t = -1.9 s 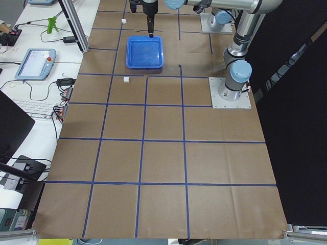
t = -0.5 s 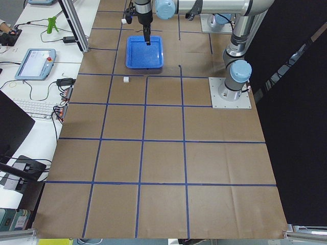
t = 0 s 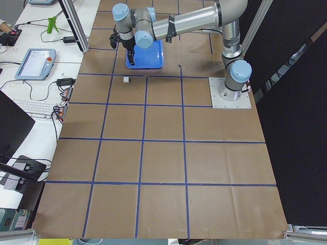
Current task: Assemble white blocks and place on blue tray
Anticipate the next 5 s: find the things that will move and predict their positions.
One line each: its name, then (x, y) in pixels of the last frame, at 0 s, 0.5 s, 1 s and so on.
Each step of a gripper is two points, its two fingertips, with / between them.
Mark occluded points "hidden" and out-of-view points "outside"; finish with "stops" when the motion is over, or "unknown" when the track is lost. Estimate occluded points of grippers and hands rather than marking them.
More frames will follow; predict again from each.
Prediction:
white block: (126, 80) (126, 80) (126, 80) (127, 77) (129, 69) (131, 62) (136, 54) (143, 49) (147, 50) (147, 51) (146, 53)
white block: hidden hidden hidden (124, 21) hidden hidden hidden (124, 21) (123, 20) (123, 17) (122, 13)
robot's left gripper: (133, 65)/(133, 55) (126, 77)/(126, 66) (127, 83)/(128, 73) (127, 84)/(128, 77) (126, 81)/(126, 77) (129, 69)/(129, 65) (138, 55)/(138, 52) (144, 51)/(146, 48) (145, 52)/(149, 51) (144, 54)/(149, 54) (143, 55)/(150, 55)
robot's right gripper: outside outside outside (127, 5)/(116, 6) (128, 11)/(118, 13) (131, 17)/(121, 19) (130, 19)/(120, 21) (128, 21)/(121, 22) (128, 22)/(122, 23) (126, 21)/(122, 21) (125, 15)/(121, 15)

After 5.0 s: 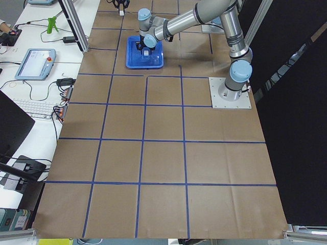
white block: (122, 13) hidden hidden hidden hidden (145, 47) (146, 48) stops
robot's left gripper: (142, 54)/(151, 54) (138, 47)/(150, 47) (139, 40)/(152, 37) (142, 39)/(151, 32) (149, 40)/(152, 30) stops
robot's right gripper: (125, 14)/(121, 14) (131, 12)/(127, 11) (141, 16)/(137, 16) (144, 31)/(140, 31) (146, 44)/(142, 43) (148, 48)/(144, 48) (149, 50)/(145, 50) stops

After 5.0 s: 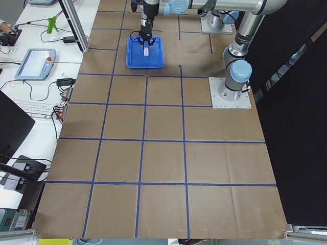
robot's right gripper: (149, 51)/(145, 51) (149, 51)/(145, 51) (149, 52)/(145, 51) (150, 52)/(145, 51) (150, 52)/(145, 51) (150, 52)/(145, 51) (152, 49)/(142, 47) (150, 39)/(140, 35) (149, 27)/(141, 22) (151, 11)/(146, 5) outside

